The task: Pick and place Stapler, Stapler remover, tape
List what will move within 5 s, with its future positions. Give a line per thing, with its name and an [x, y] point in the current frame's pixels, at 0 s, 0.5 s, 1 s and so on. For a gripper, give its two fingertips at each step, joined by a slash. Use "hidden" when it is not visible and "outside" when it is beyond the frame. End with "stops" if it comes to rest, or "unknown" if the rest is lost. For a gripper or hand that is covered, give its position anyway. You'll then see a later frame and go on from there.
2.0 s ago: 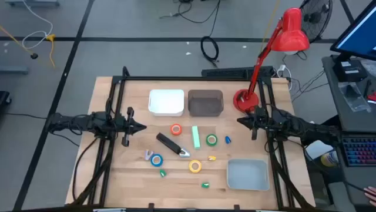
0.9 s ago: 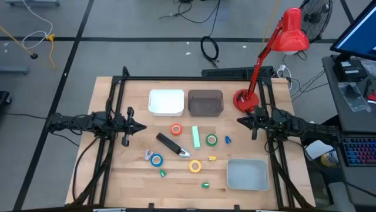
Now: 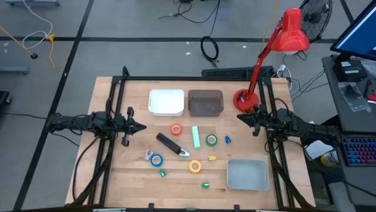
robot's left gripper: [147, 128]/[146, 128] [147, 127]/[146, 128] [139, 114]/[139, 115] [140, 110]/[140, 111] [162, 124]/[162, 124] [171, 132]/[171, 133] [170, 134]/[170, 134] [170, 134]/[170, 138] [169, 140]/[165, 148] stops

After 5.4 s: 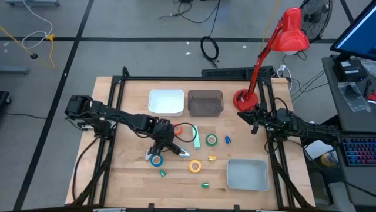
black stapler: [169, 144] [169, 144] [169, 144] [170, 142] [171, 139] [182, 132] [197, 122] [200, 116] [198, 112] stops
robot's left gripper: [168, 137]/[165, 146] [165, 136]/[162, 145] [162, 138]/[159, 146] [161, 140]/[159, 144] [158, 137]/[156, 142] [173, 130]/[173, 135] [189, 117]/[189, 123] [188, 113]/[188, 118] stops
robot's right gripper: [238, 113]/[238, 113] [238, 113]/[238, 113] [238, 113]/[238, 113] [238, 113]/[238, 113] [238, 113]/[238, 113] [237, 112]/[237, 112] [231, 114]/[230, 110] [219, 115]/[219, 108] [209, 114]/[209, 106] [207, 113]/[207, 103] [202, 116]/[202, 104]

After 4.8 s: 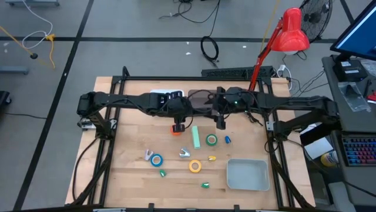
black stapler: [198, 111] [199, 112] [200, 112] [200, 112] [201, 111] [202, 110] [202, 108] [202, 105] [203, 101] stops
robot's left gripper: [186, 110]/[187, 115] [187, 111]/[187, 116] [189, 111]/[189, 117] [189, 111]/[189, 117] [189, 112]/[189, 117] [188, 107]/[190, 120] [180, 103]/[182, 116] [175, 102]/[179, 115] [180, 111]/[183, 122] [175, 108]/[179, 118] [172, 108]/[175, 117]
robot's right gripper: [204, 116]/[205, 105] [202, 115]/[202, 104] [202, 115]/[202, 105] [201, 114]/[202, 108] [201, 114]/[201, 109] [201, 113]/[202, 107] [207, 110]/[207, 104] [210, 98]/[211, 93] [208, 100]/[210, 95] [205, 99]/[207, 95] [205, 100]/[206, 96]

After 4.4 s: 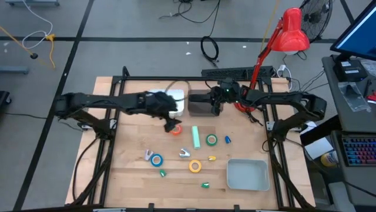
robot's left gripper: [178, 110]/[181, 121] [172, 108]/[175, 118] [172, 108]/[174, 117] [172, 107]/[174, 116] [172, 106]/[174, 116] [172, 107]/[174, 116] [172, 106]/[174, 115] [171, 111]/[173, 120] [165, 112]/[166, 122] [159, 115]/[159, 127] [157, 118]/[157, 129]
robot's right gripper: [204, 99]/[205, 95] [206, 99]/[207, 95] [205, 100]/[207, 95] [207, 104]/[208, 99] [208, 105]/[209, 99] [208, 98]/[210, 92] [214, 114]/[215, 109] [210, 128]/[210, 122] [198, 132]/[199, 125] [191, 131]/[196, 125] [190, 137]/[195, 133]

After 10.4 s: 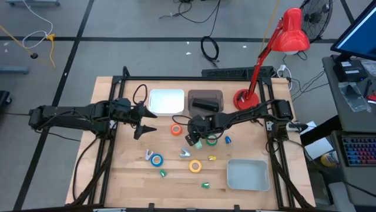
mint green stapler: [196, 137] [197, 137] [198, 136] [199, 130] [201, 116] [207, 104] [206, 105] [206, 106] [207, 108] stops
robot's right gripper: [192, 138]/[199, 134] [194, 140]/[202, 135] [196, 139]/[200, 136] [196, 137]/[199, 135] [202, 121]/[205, 118] [211, 101]/[213, 97] [209, 105]/[210, 101] [208, 108]/[208, 104] [210, 110]/[211, 107] stops

